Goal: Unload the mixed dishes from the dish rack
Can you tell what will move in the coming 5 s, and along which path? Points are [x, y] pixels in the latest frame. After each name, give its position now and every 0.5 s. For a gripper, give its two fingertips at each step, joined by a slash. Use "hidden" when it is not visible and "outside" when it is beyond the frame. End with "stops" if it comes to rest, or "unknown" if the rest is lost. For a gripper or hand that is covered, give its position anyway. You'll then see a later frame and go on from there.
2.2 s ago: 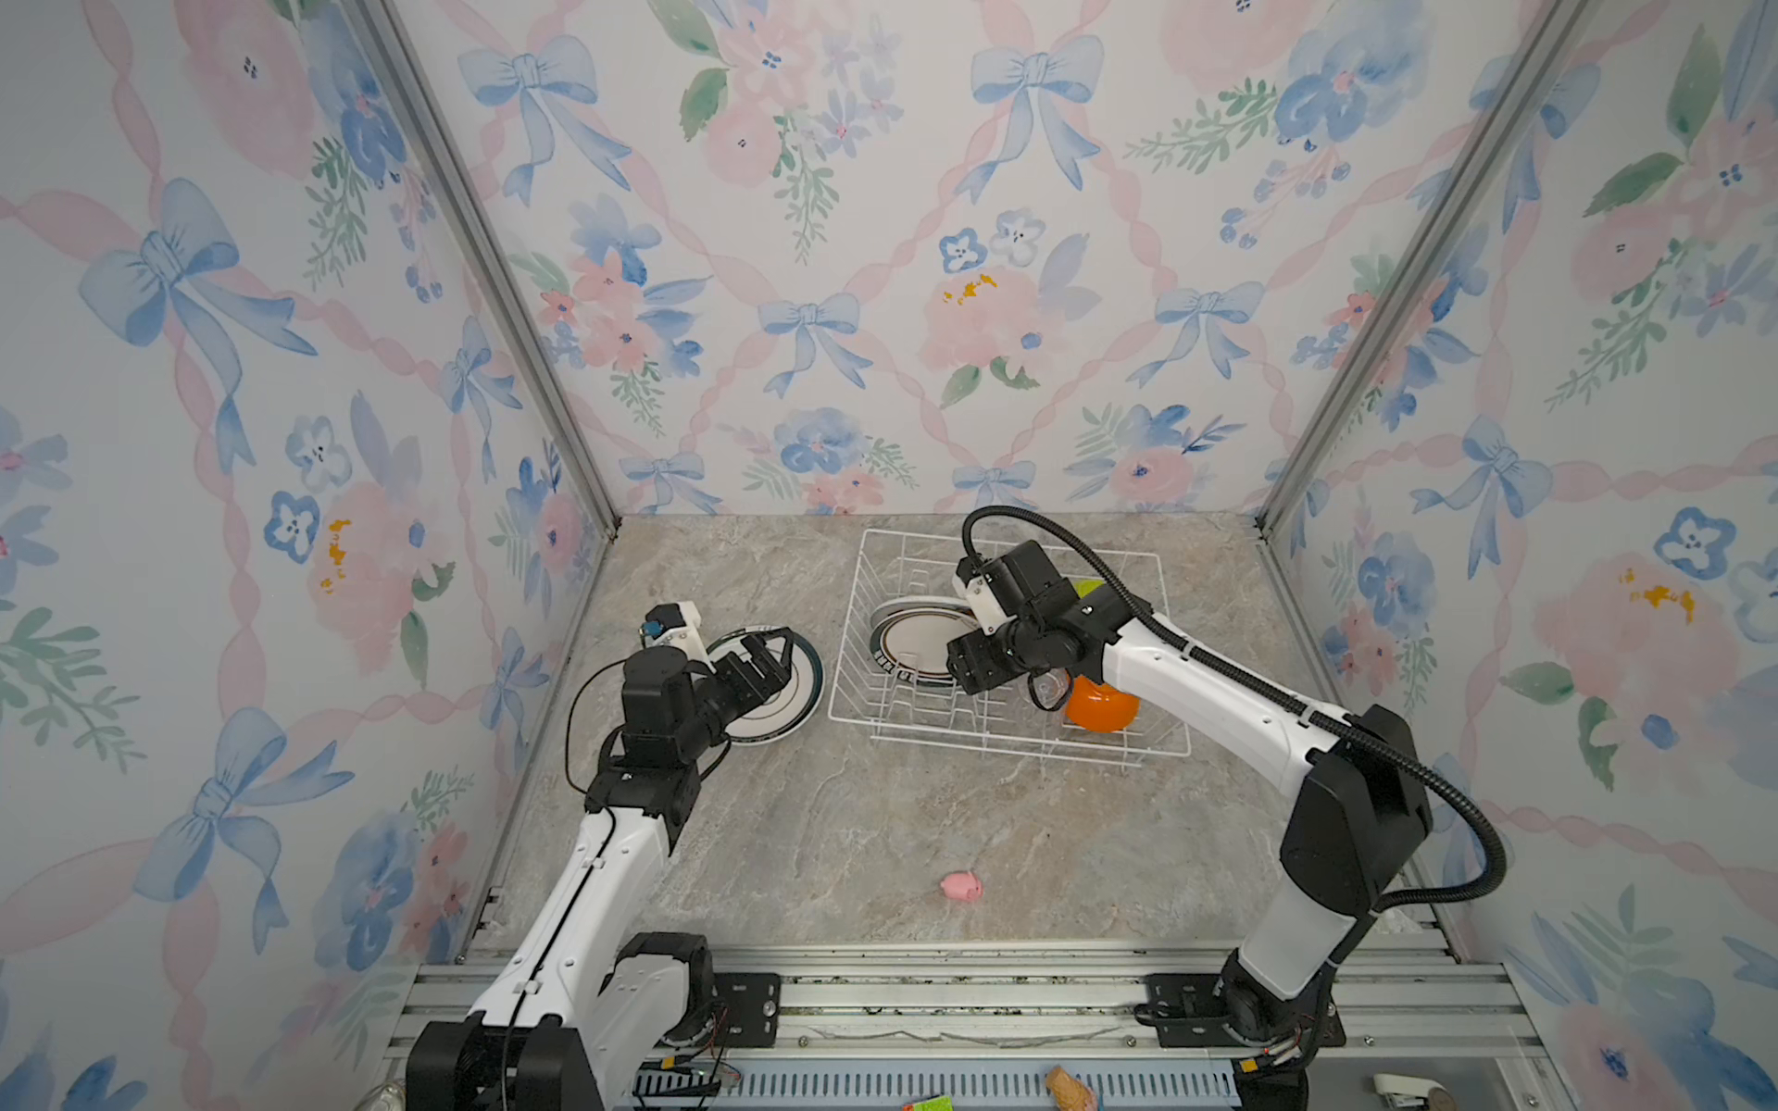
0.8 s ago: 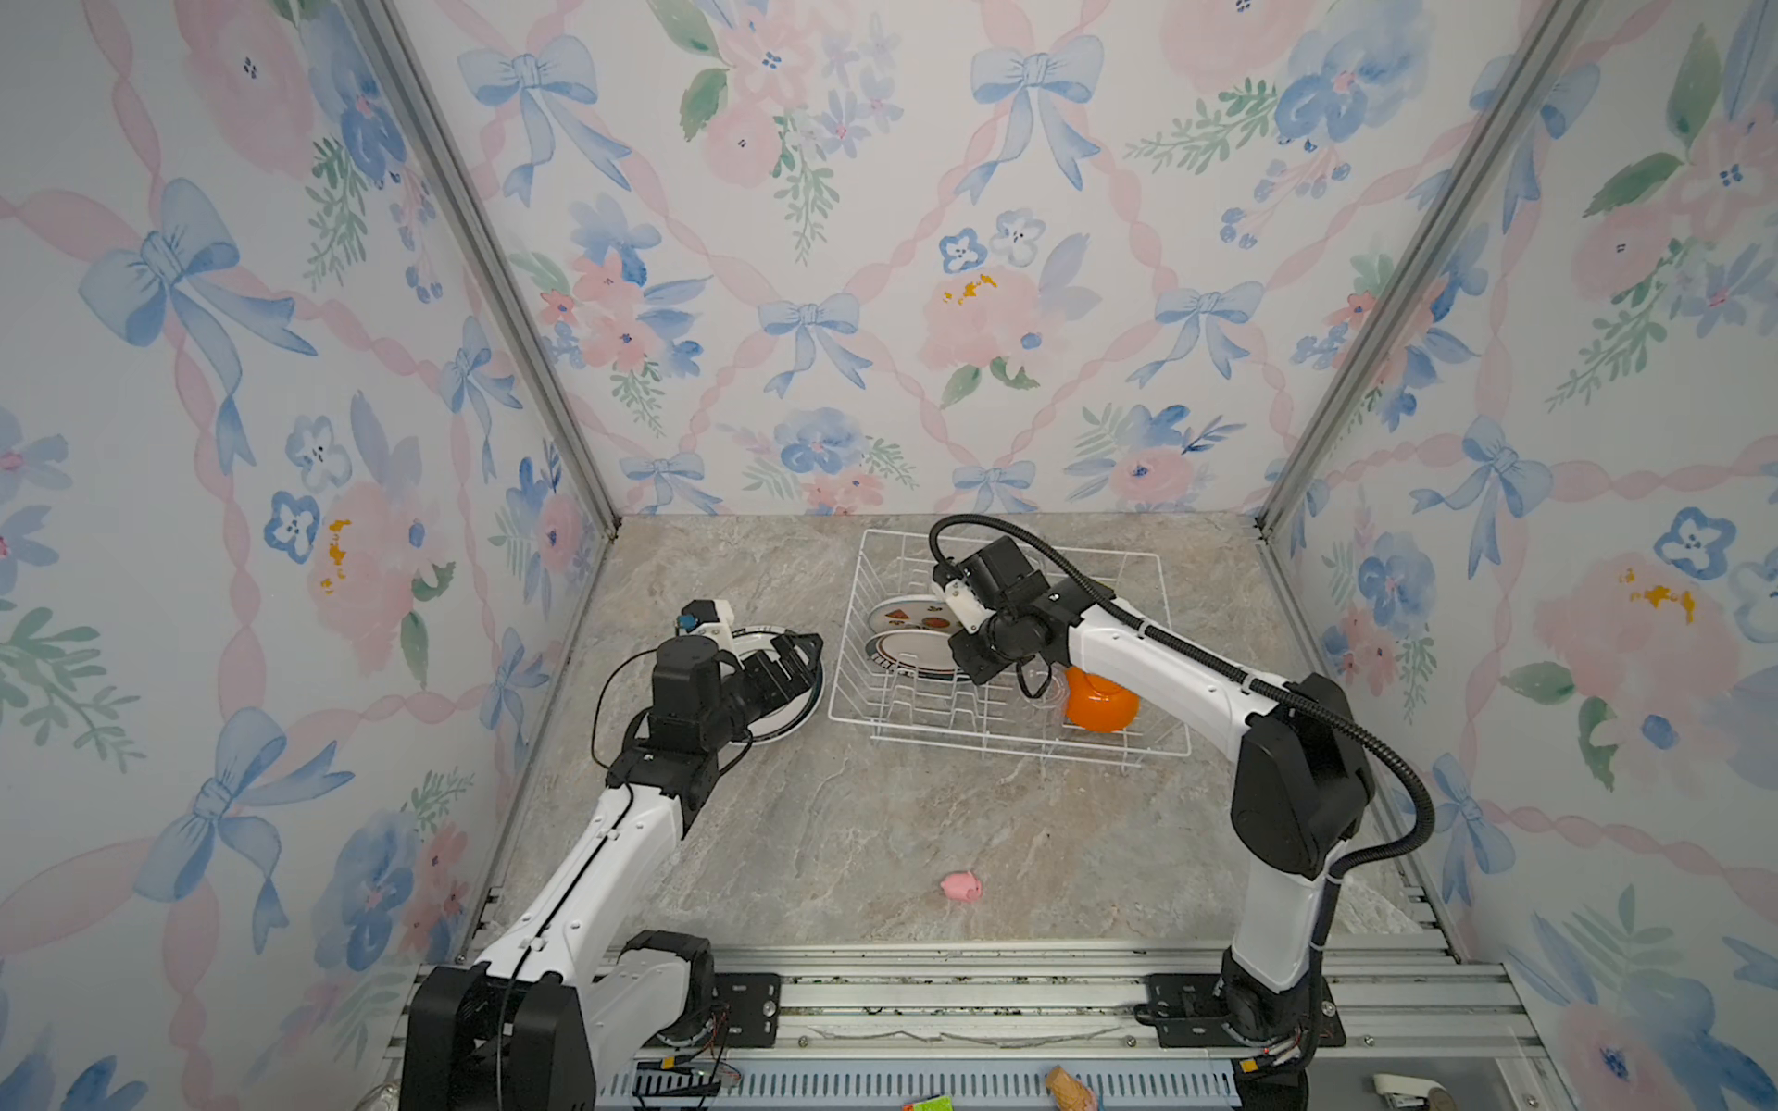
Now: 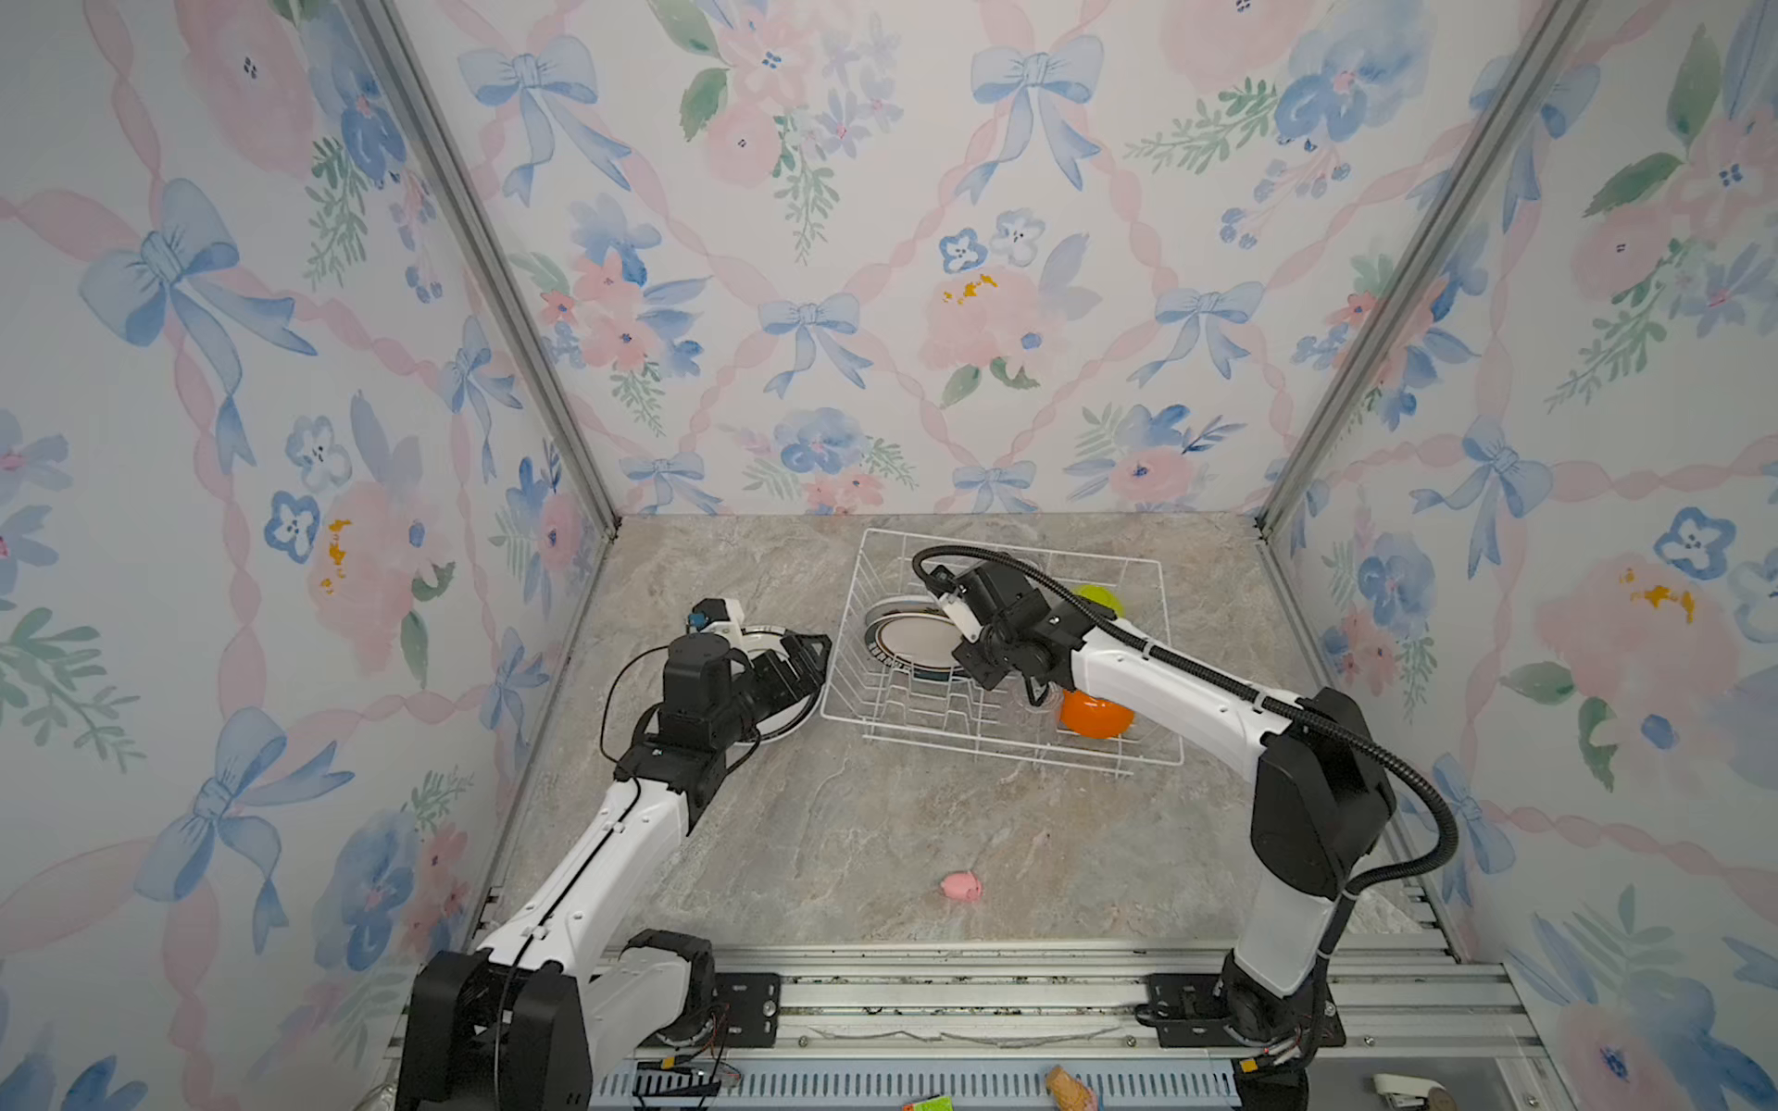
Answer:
green-rimmed white plate: [928, 639] [936, 593] [952, 556] [971, 557] [964, 550] [940, 546] [922, 544] [920, 541] [918, 540] [907, 544] [899, 547]
robot's left gripper: [779, 670]/[827, 642] [782, 671]/[831, 643] [795, 671]/[843, 644] [831, 653]/[880, 630] [848, 637]/[893, 614] [843, 616]/[885, 597] [849, 611]/[877, 598] [867, 620]/[893, 603] [875, 605]/[897, 589] [887, 581]/[888, 579] [883, 585]/[884, 584]
robot's right gripper: [972, 643]/[978, 637] [988, 602]/[992, 599] [1009, 582]/[1013, 580] [1014, 602]/[1017, 602] [998, 598]/[1001, 599] [973, 593]/[976, 594] [946, 598]/[948, 600] [952, 588]/[954, 590] [948, 592]/[951, 594] [937, 593]/[939, 595] [922, 584]/[944, 605]

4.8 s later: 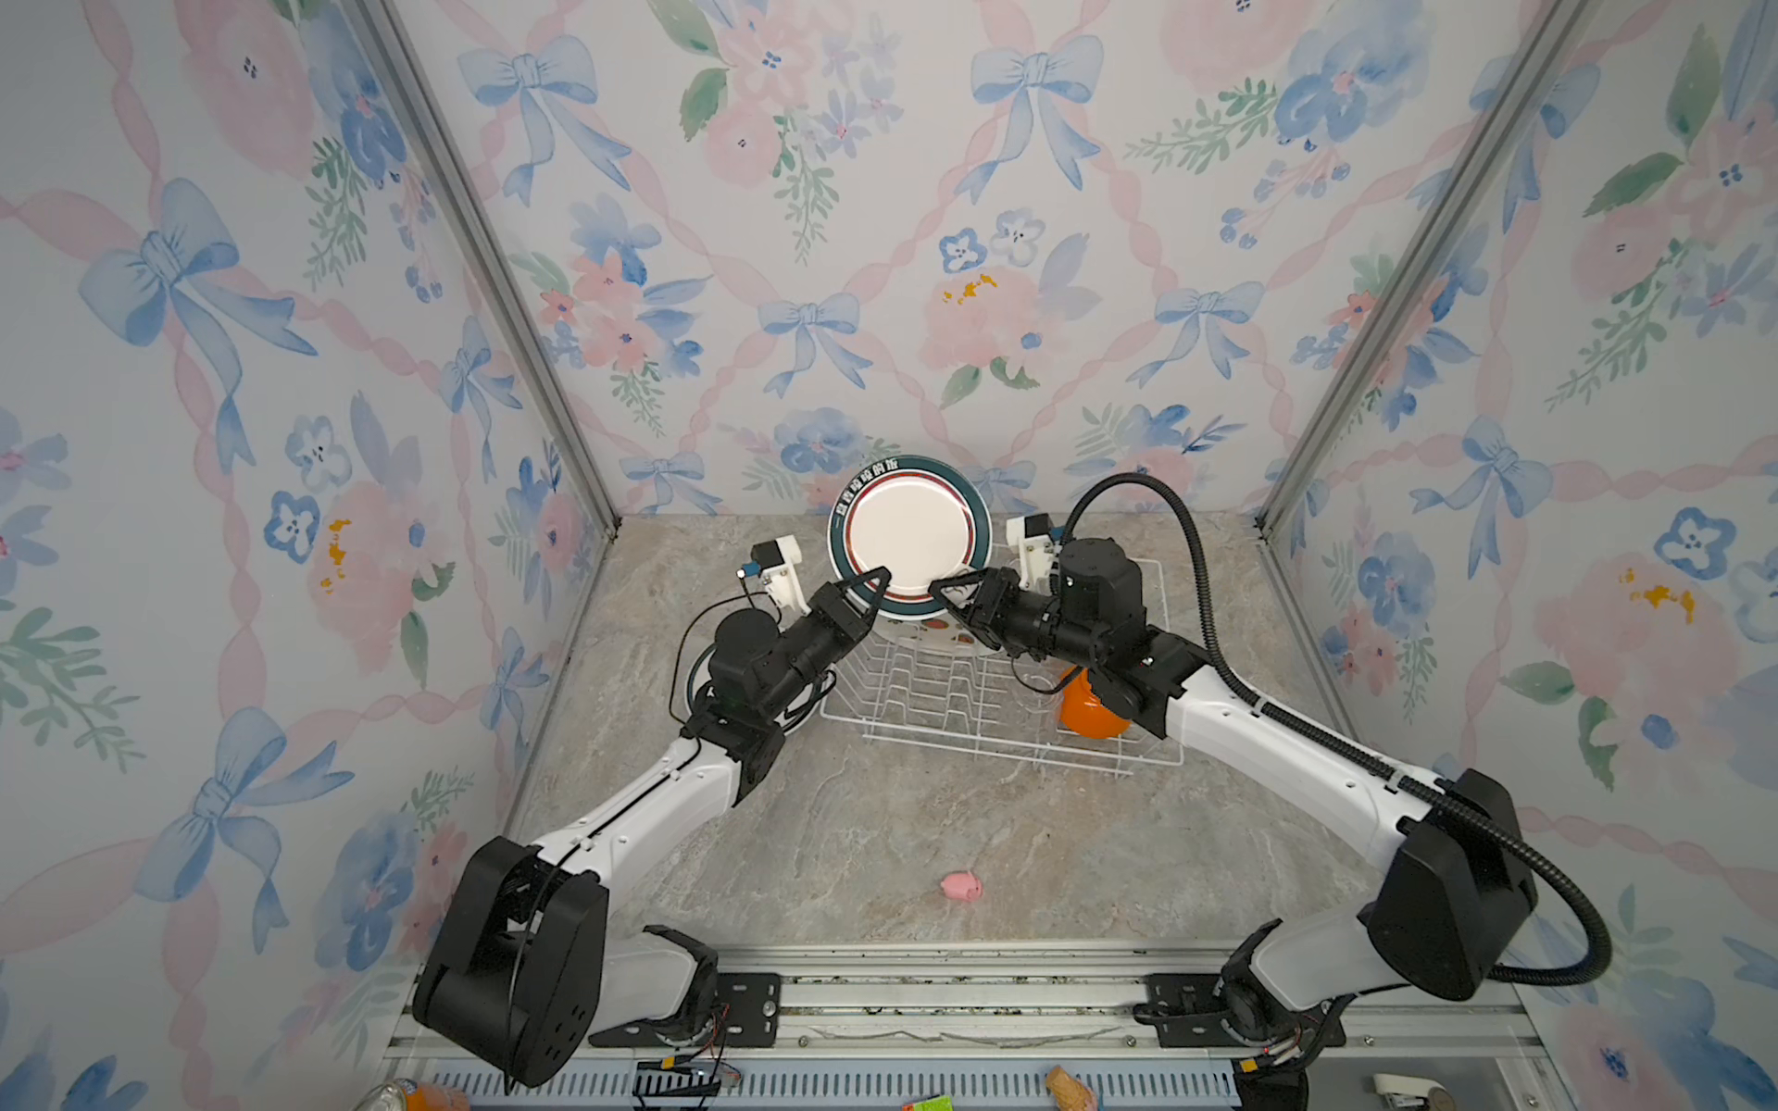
green-rimmed white plate: [908, 539] [886, 558] [756, 564] [697, 605] [722, 636] [739, 650] [754, 672] stops
robot's left gripper: [885, 576]/[886, 575] [861, 596]/[863, 594] [745, 607]/[746, 605] [691, 649]/[693, 647] [711, 675]/[713, 672] [725, 684]/[727, 681] [725, 711]/[754, 676] [715, 717]/[762, 674] [718, 729]/[771, 690] [711, 717]/[772, 684] [710, 714]/[771, 681]
robot's right gripper: [929, 587]/[939, 598] [917, 583]/[954, 610] [916, 614]/[968, 621] [930, 622]/[989, 618] [935, 624]/[995, 618] [943, 623]/[1004, 619] [949, 624]/[1011, 622] [968, 628]/[1033, 625] [1006, 626]/[1076, 623] [1011, 633]/[1081, 627] [1004, 644]/[1072, 635]

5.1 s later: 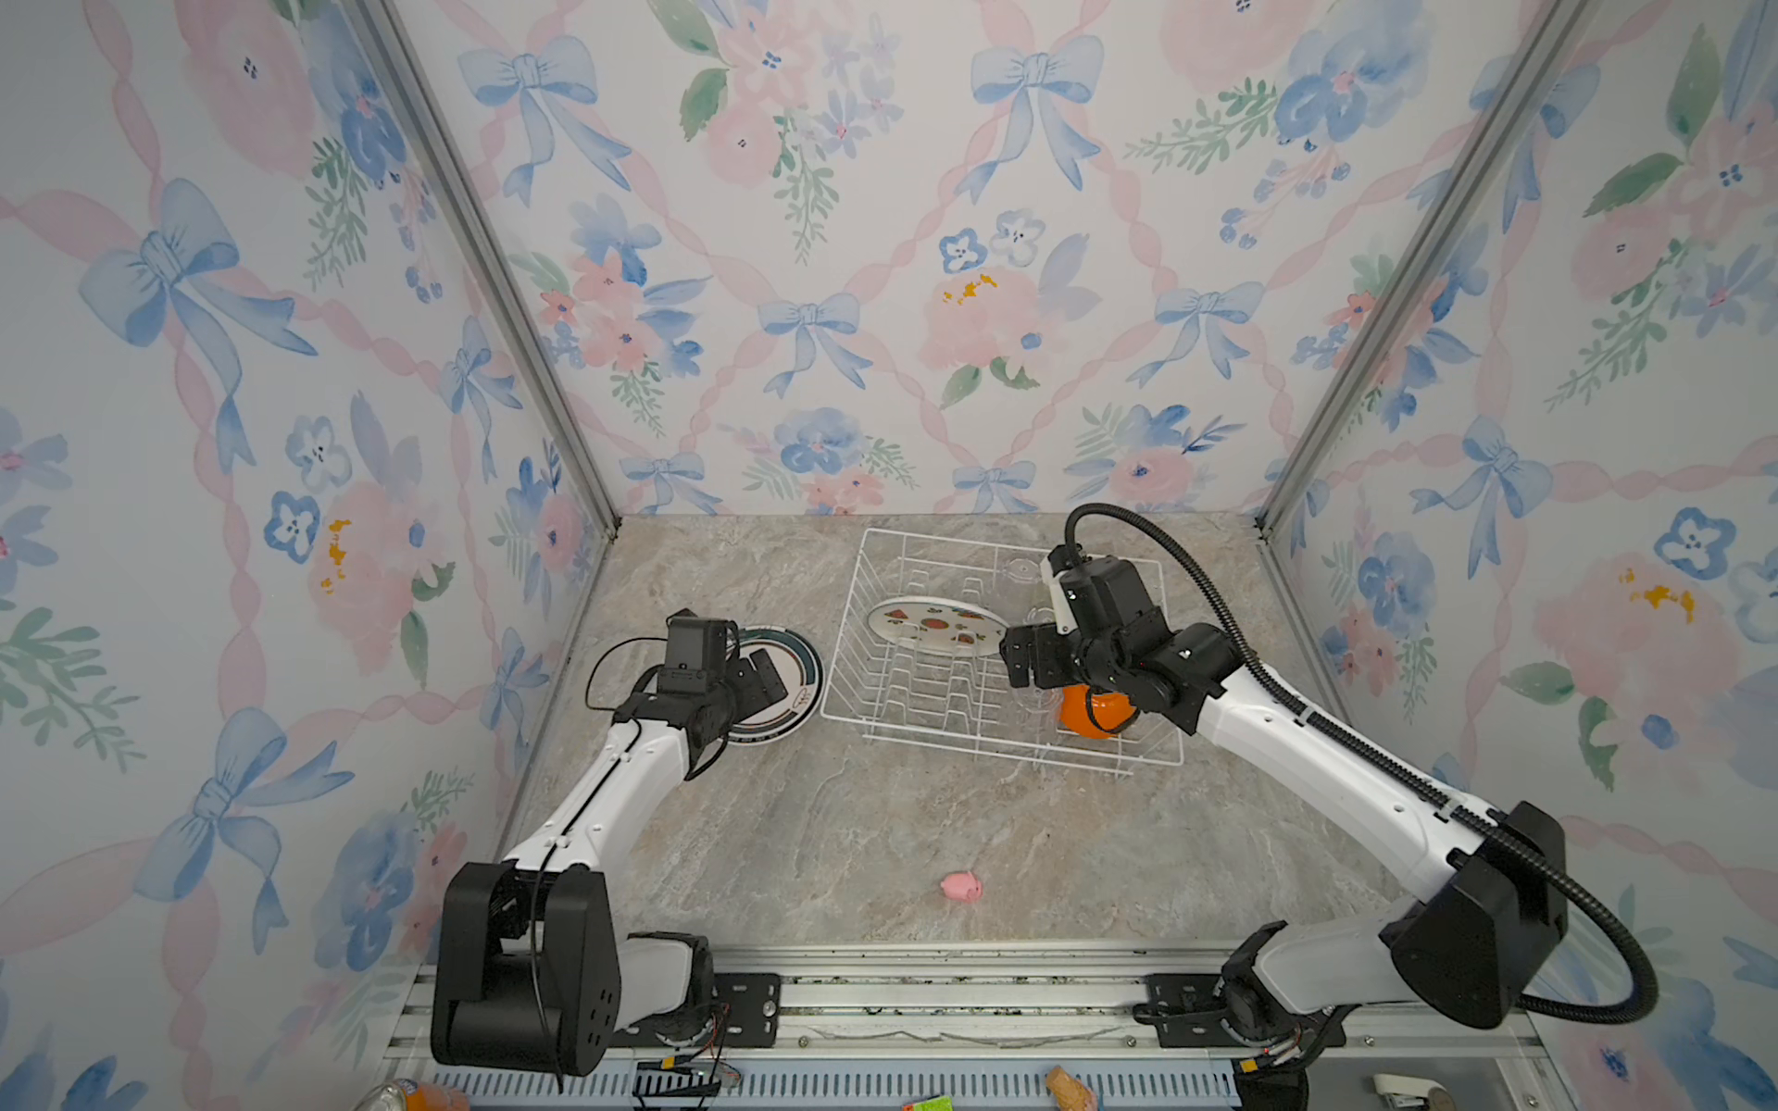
robot's left gripper: [712, 709]/[774, 676] [739, 683]/[797, 650] [777, 660]/[833, 633] [774, 654]/[829, 626] [775, 656]/[829, 627] [777, 658]/[831, 629] [783, 661]/[836, 631] [788, 660]/[840, 630] stops
robot's right gripper: [1003, 647]/[1071, 637] [991, 656]/[1057, 641] [963, 639]/[1028, 618] [950, 633]/[1004, 611] [943, 634]/[990, 610] [942, 630]/[982, 608] [948, 627]/[979, 606] [960, 623]/[979, 606] [967, 620]/[976, 611] [976, 621]/[983, 613] [994, 620]/[1000, 615]

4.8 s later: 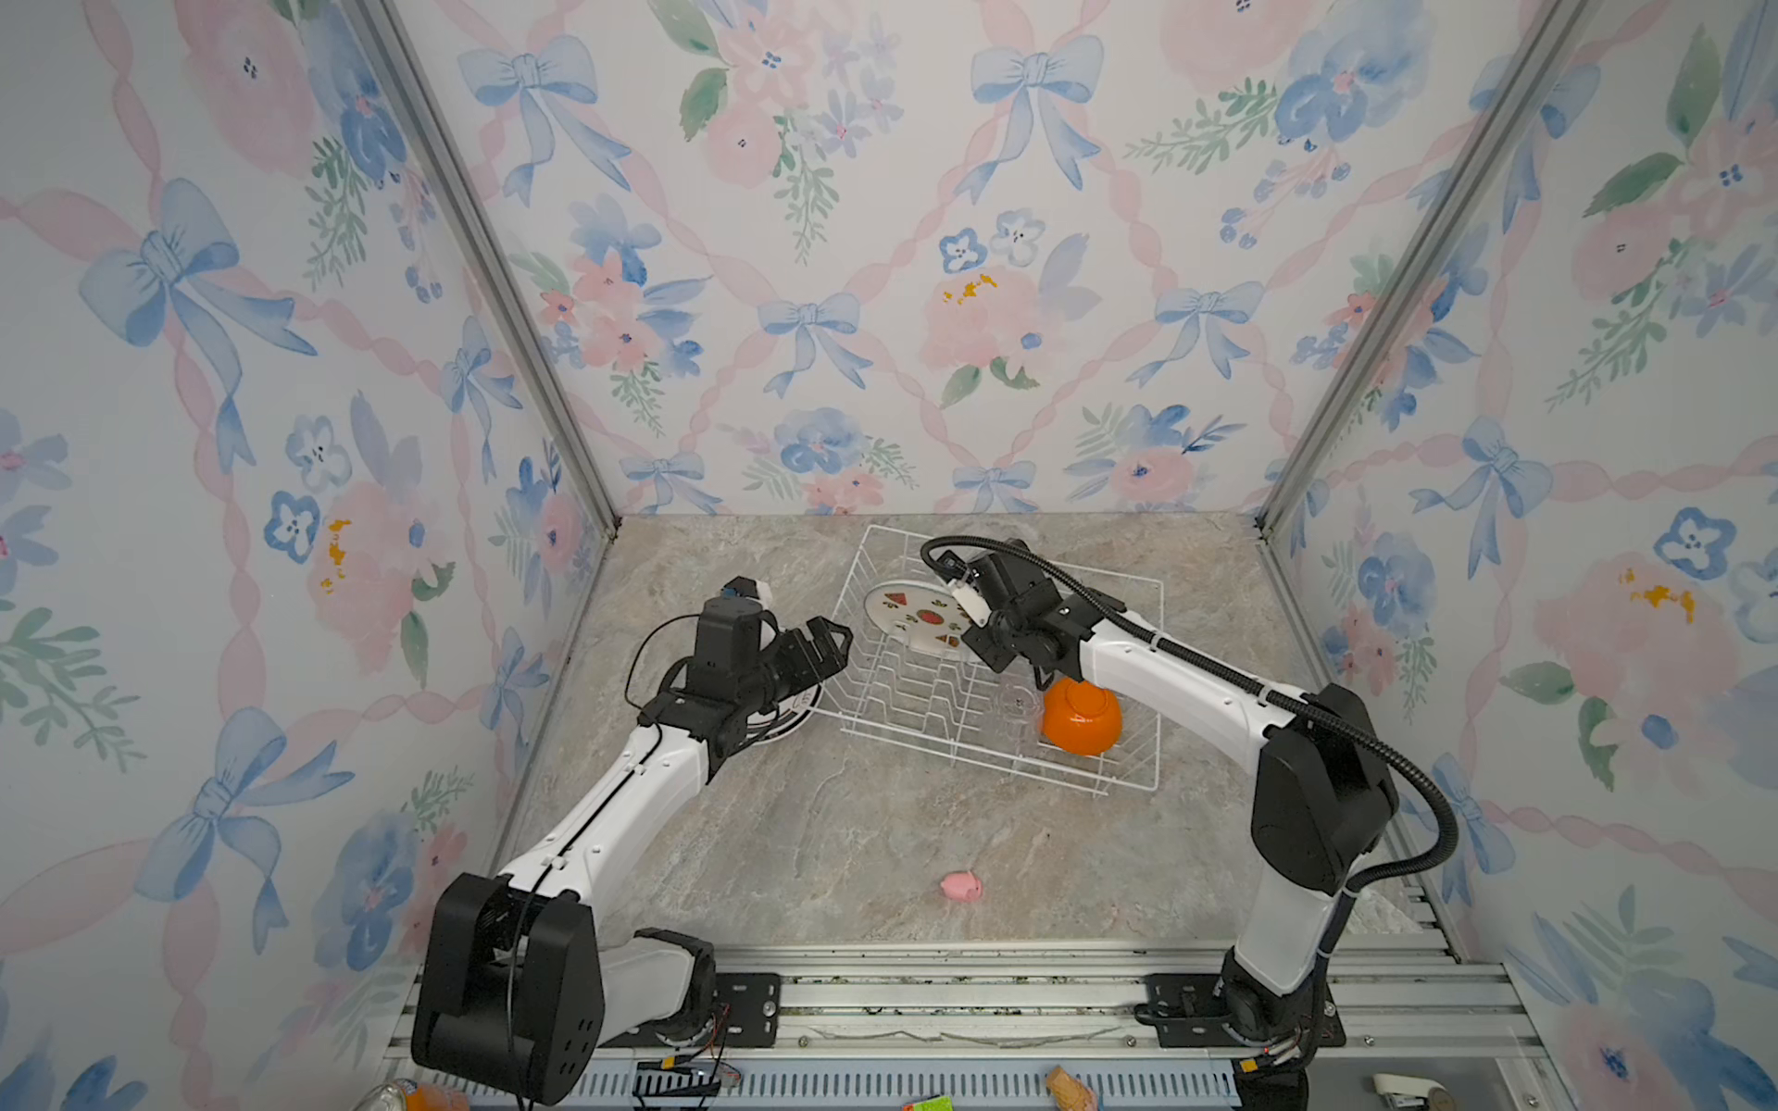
watermelon-patterned plate: [928, 619] [954, 589] [981, 558] [990, 556] [999, 554] [1009, 551] [1020, 541] [1016, 538] [1010, 542] [1000, 547] [978, 556]
robot's left gripper: [797, 665]/[849, 635] [801, 664]/[853, 635] [805, 665]/[857, 635] [807, 659]/[859, 630] [826, 645]/[876, 619] [863, 624]/[909, 612] [898, 628]/[942, 622] [920, 631]/[960, 622] [929, 633]/[967, 620] [936, 622]/[966, 606] [926, 604]/[936, 596]
robot's right gripper: [984, 621]/[991, 614] [1012, 605]/[1019, 601] [1033, 577]/[1040, 574] [1050, 569]/[1057, 567] [1049, 580]/[1057, 580] [1055, 578]/[1063, 578] [1068, 571]/[1075, 573] [1051, 577]/[1056, 580] [1056, 574]/[1060, 578] [1039, 594]/[1043, 598] [1019, 601]/[1022, 605]

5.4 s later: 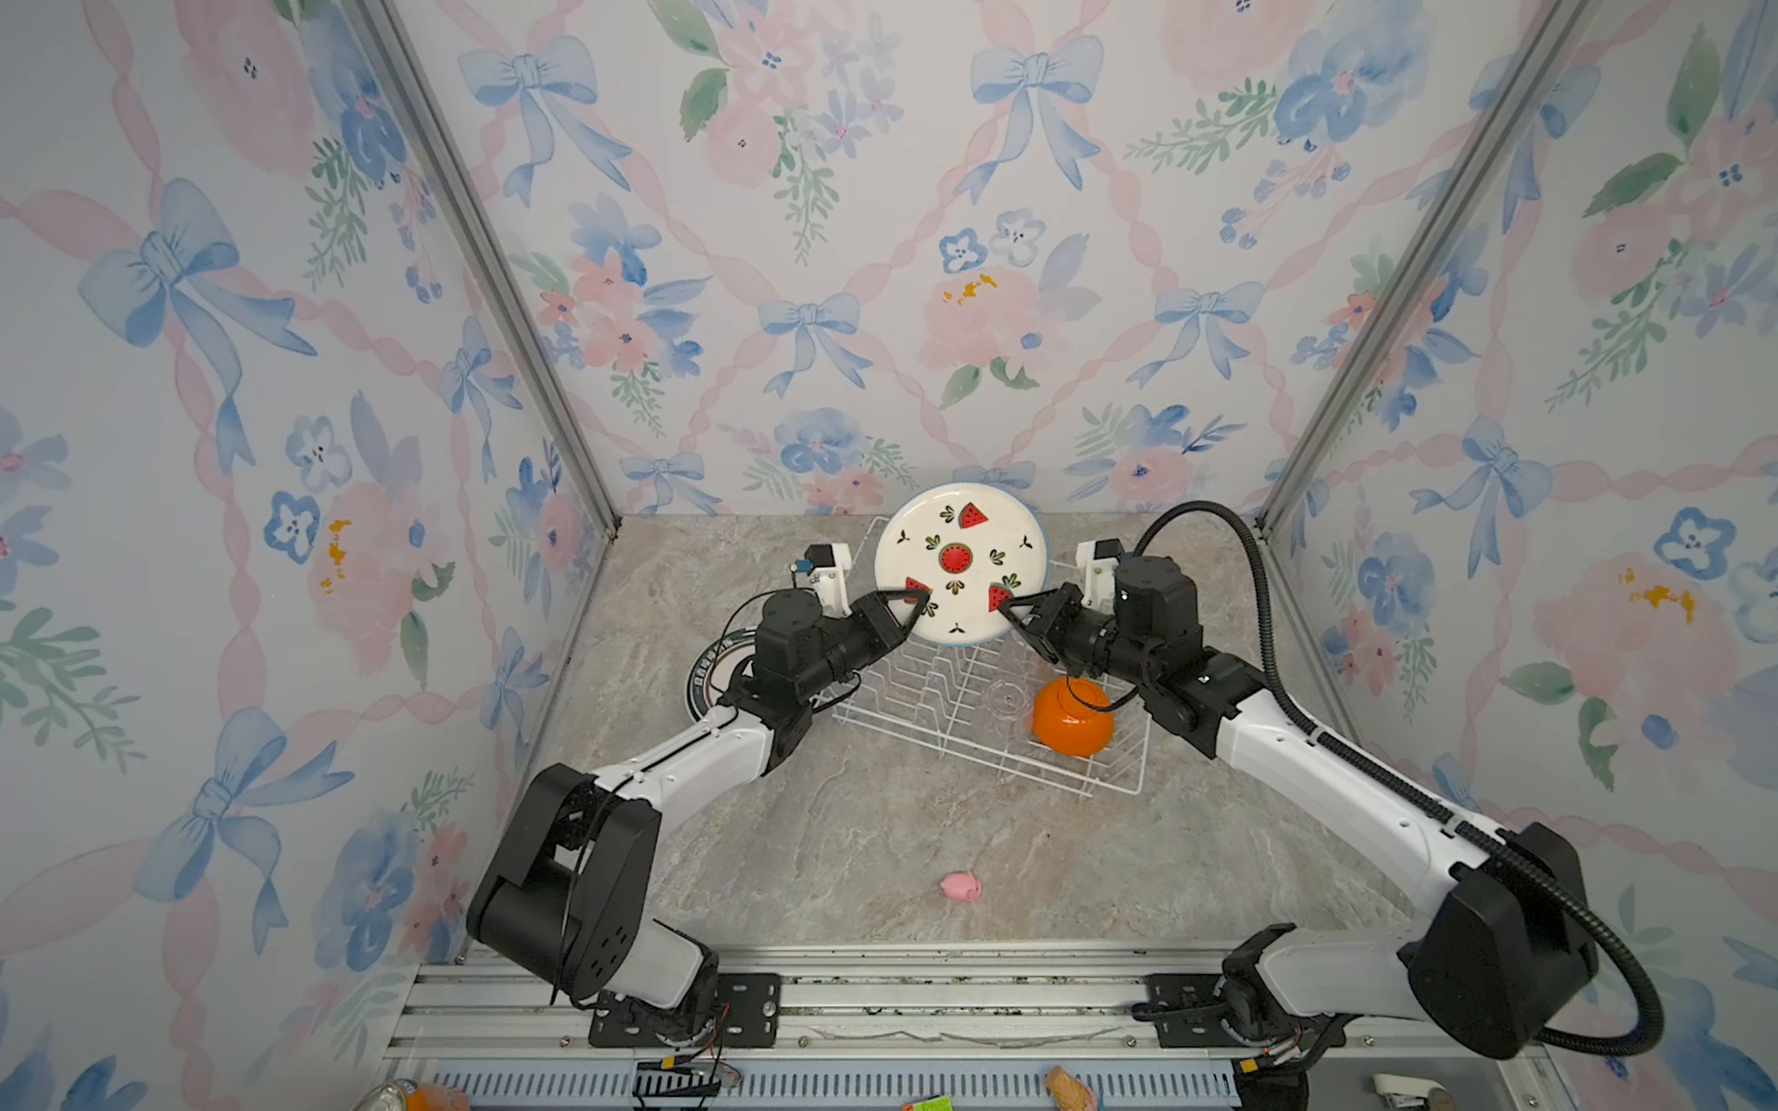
watermelon-patterned plate: [961, 564] [964, 552] [952, 563] [937, 570] [915, 563] [838, 557] [764, 591] [721, 643] [730, 662] [737, 665] [743, 670]
robot's left gripper: [919, 604]/[928, 596] [920, 587]/[921, 585] [914, 585]/[916, 582] [897, 601]/[899, 598] [874, 588]/[876, 585] [816, 583]/[817, 579] [689, 624]/[692, 620] [685, 672]/[688, 668] [695, 695]/[697, 690] stops
robot's right gripper: [999, 605]/[1002, 609] [998, 610]/[1001, 614] [990, 600]/[1014, 623] [987, 549]/[1029, 580] [993, 536]/[1035, 570] [997, 530]/[1042, 561] [1001, 539]/[1050, 564] [1007, 542]/[1056, 567] [1010, 550]/[1060, 576] [1018, 556]/[1069, 582] [1019, 565]/[1072, 591]

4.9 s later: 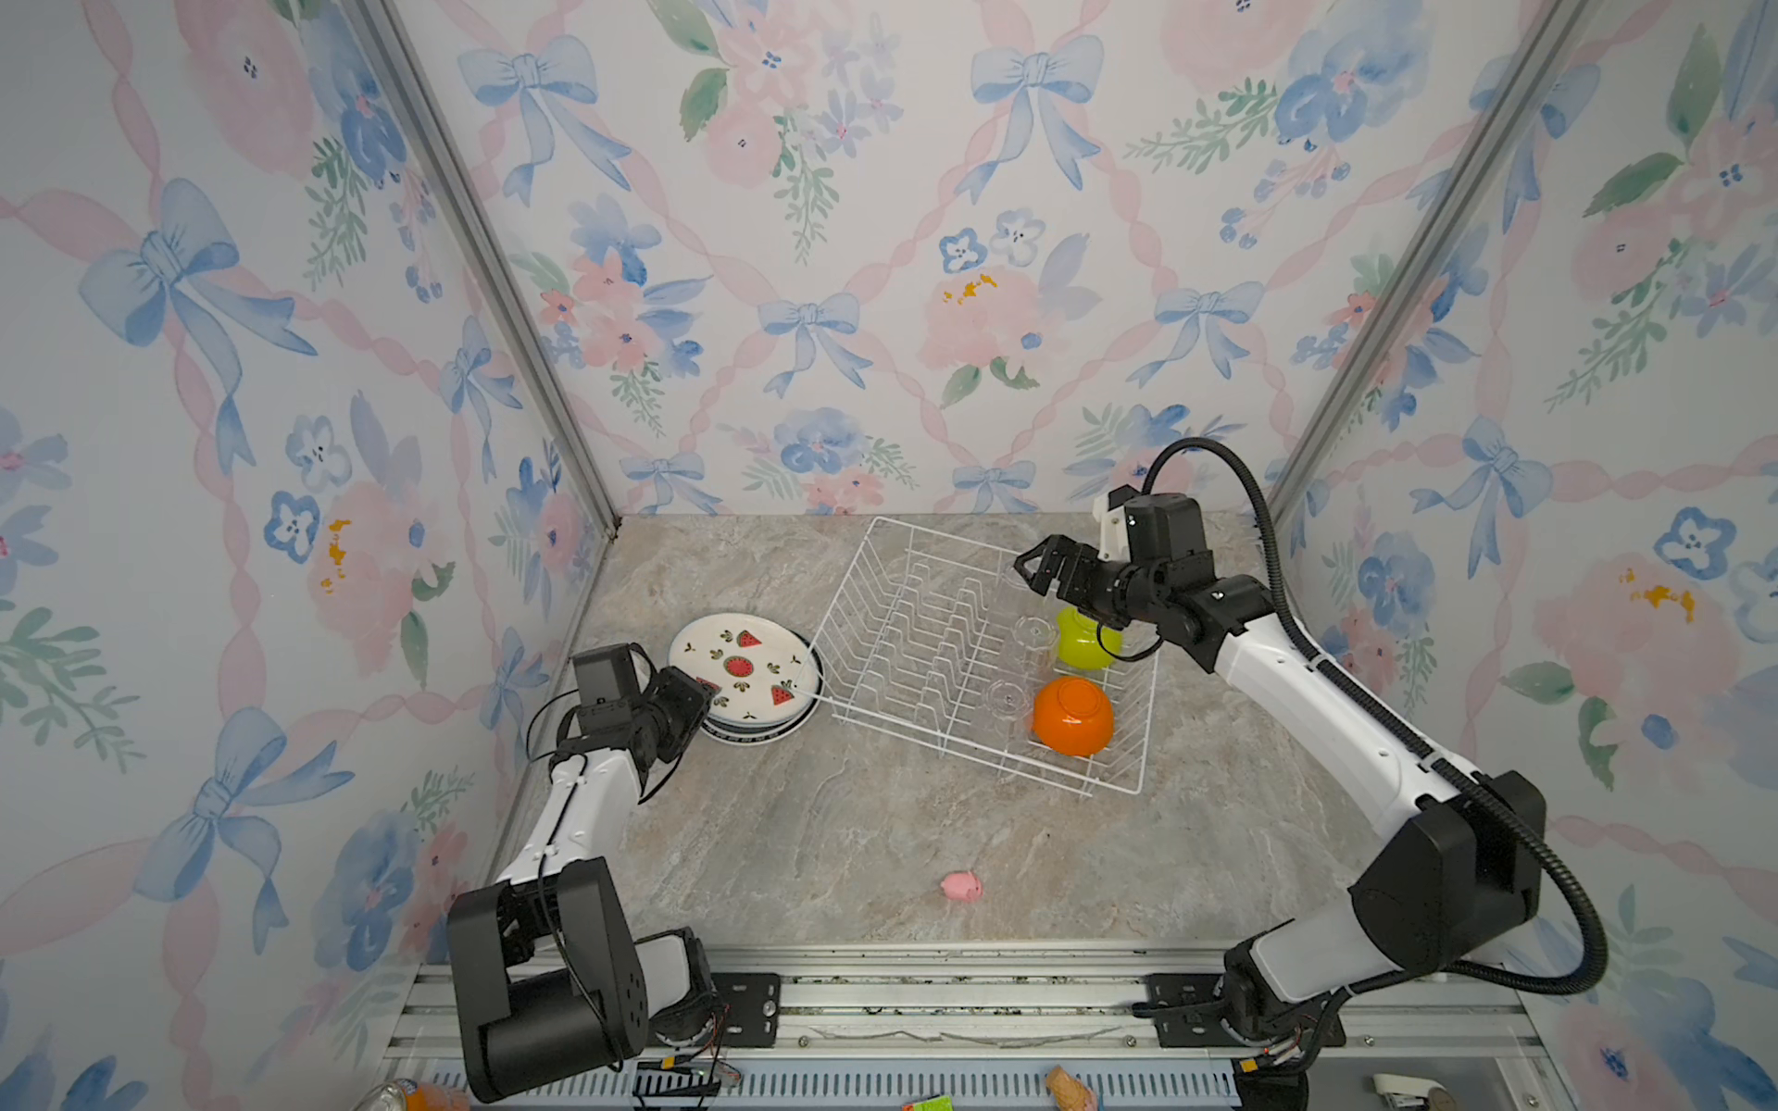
robot's left gripper: [707, 696]/[710, 692] [707, 699]/[724, 672] [698, 703]/[737, 654] [692, 714]/[741, 668] [680, 708]/[738, 666] [674, 688]/[736, 650] [665, 653]/[729, 614] [690, 636]/[751, 598] [716, 621]/[771, 588] stops
robot's right gripper: [1018, 562]/[1070, 588] [1020, 576]/[1078, 596] [1023, 578]/[1083, 596] [1017, 576]/[1081, 587] [1016, 585]/[1083, 590] [1013, 600]/[1082, 596] [1017, 609]/[1087, 603] [1029, 623]/[1099, 622] [1013, 647]/[1081, 649] [1005, 635]/[1061, 635] [1004, 637]/[1054, 636]

